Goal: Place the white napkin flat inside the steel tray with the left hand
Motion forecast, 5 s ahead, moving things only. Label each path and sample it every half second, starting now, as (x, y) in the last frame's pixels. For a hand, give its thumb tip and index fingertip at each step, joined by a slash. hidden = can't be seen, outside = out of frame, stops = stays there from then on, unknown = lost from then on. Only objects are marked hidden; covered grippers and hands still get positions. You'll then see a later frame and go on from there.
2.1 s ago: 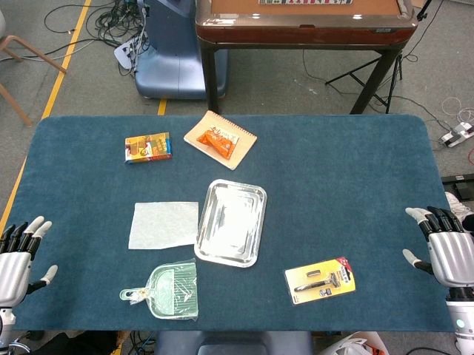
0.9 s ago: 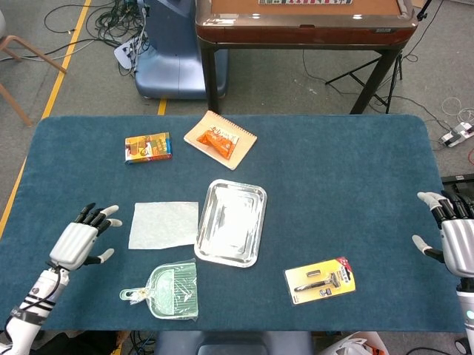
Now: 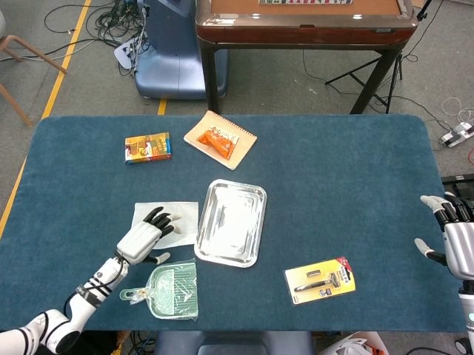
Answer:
white napkin: (164, 225) (164, 225) (164, 225) (164, 225) (164, 224) (162, 220) (167, 215) (200, 213) (231, 223) (233, 233) (232, 229)
left hand: (169, 254)/(179, 231) (172, 250)/(181, 228) (167, 253)/(176, 229) (175, 249)/(183, 226) (177, 247)/(182, 229) (174, 240)/(175, 230) (176, 231)/(176, 226) (201, 228)/(202, 224) (226, 237)/(230, 232) (224, 248)/(230, 241) (208, 239)/(215, 227)
right hand: (416, 240)/(421, 197) (416, 240)/(422, 198) (413, 240)/(419, 197) (418, 241)/(425, 199) (421, 242)/(428, 200) (422, 243)/(429, 200) (420, 242)/(428, 200) (418, 241)/(426, 199) (419, 241)/(427, 199) stops

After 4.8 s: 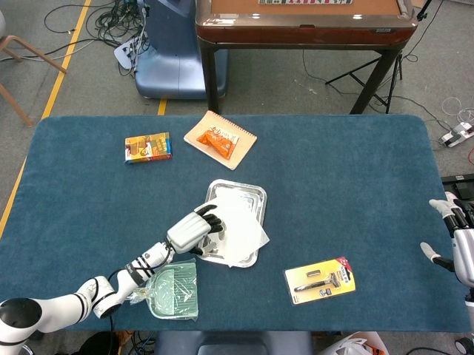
white napkin: (233, 229) (231, 228) (231, 228) (231, 228) (231, 228) (231, 228) (232, 228) (236, 226) (241, 223) stops
left hand: (213, 245)/(221, 236) (199, 230)/(205, 214) (192, 230)/(193, 210) (189, 238)/(185, 215) (187, 242)/(183, 218) (193, 239)/(188, 218) (201, 234)/(195, 214) (210, 229)/(203, 210) (218, 223)/(210, 203) (225, 218)/(215, 199) (230, 214)/(220, 194)
right hand: (421, 243)/(430, 201) (420, 243)/(429, 201) (420, 244)/(428, 202) (420, 245)/(429, 203) (422, 247)/(431, 205) (423, 248)/(434, 206) (426, 248)/(437, 207) (427, 248)/(438, 207) (431, 250)/(444, 209) (433, 251)/(446, 209) (436, 252)/(449, 210)

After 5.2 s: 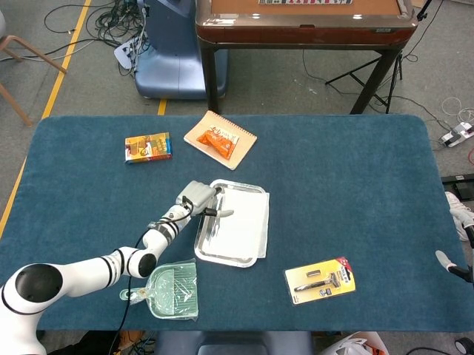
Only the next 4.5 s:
white napkin: (244, 223) (244, 223) (244, 223) (242, 223) (236, 222) (232, 223) stops
left hand: (233, 212)/(222, 192) (235, 241)/(232, 213) (241, 263)/(244, 239) (241, 263)/(243, 240) (236, 261)/(236, 237) (232, 262)/(232, 238) (228, 259)/(228, 235) (202, 238)/(201, 209) (148, 227)/(143, 193) (105, 243)/(94, 207)
right hand: (437, 252)/(451, 211) (430, 250)/(443, 209) (430, 251)/(442, 210) (431, 251)/(444, 211) (430, 251)/(443, 210) (429, 251)/(442, 210) (429, 251)/(442, 210) (427, 250)/(439, 208) (421, 251)/(431, 206) (407, 251)/(412, 204)

